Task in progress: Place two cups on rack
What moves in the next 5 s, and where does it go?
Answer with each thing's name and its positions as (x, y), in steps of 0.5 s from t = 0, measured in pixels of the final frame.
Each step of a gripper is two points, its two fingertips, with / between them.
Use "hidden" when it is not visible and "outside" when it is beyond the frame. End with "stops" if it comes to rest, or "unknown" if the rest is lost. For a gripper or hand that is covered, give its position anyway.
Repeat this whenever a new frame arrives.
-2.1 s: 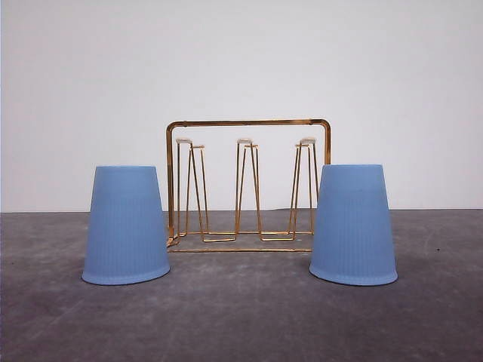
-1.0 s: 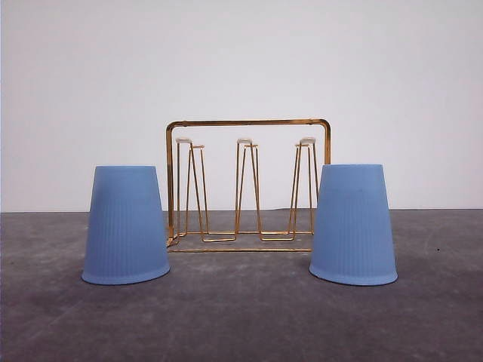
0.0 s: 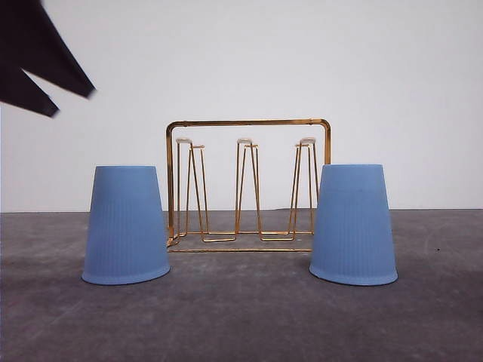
blue ribbed cup: (125, 225) (125, 225) (126, 204) (134, 122) (152, 103) (175, 173) (178, 179) (181, 179) (182, 179) (179, 179) (177, 179)
blue ribbed cup: (353, 225) (353, 225) (353, 225) (353, 225) (353, 225) (353, 225) (353, 225) (353, 225) (353, 224) (352, 208) (347, 116)
robot's left gripper: (75, 110)/(101, 96) (135, 185)/(162, 180) (142, 203)/(157, 200) (134, 96)/(150, 88) (166, 90)/(181, 84) (177, 168)/(202, 162) (162, 160)/(187, 149) (86, 126)/(116, 106) outside/(20, 124) outside/(18, 115) outside/(18, 115)
robot's right gripper: outside outside outside outside outside outside outside (434, 64)/(464, 81) (340, 153)/(376, 165) (332, 203)/(351, 210) (322, 78)/(343, 87)

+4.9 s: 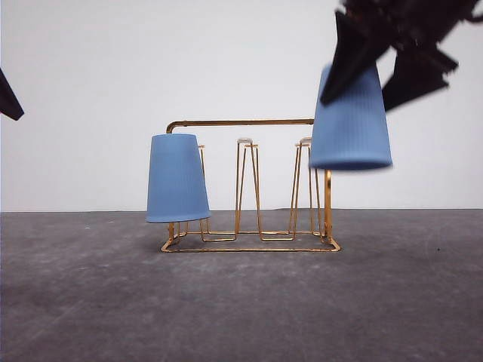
blue ribbed cup: (350, 117) (324, 110) (313, 169) (311, 178) stops
robot's left gripper: outside/(18, 115) outside/(18, 117) outside/(17, 118) outside/(15, 119) outside/(15, 119) outside (8, 115)/(8, 115) outside outside stops
robot's right gripper: (326, 99)/(347, 109) (304, 81)/(325, 88) (285, 171)/(321, 178) (314, 112)/(354, 125) (378, 111)/(421, 126) (420, 159)/(424, 161) (418, 155)/(423, 157) (418, 155)/(422, 157) (412, 146)/(417, 148) (403, 127)/(407, 130) outside

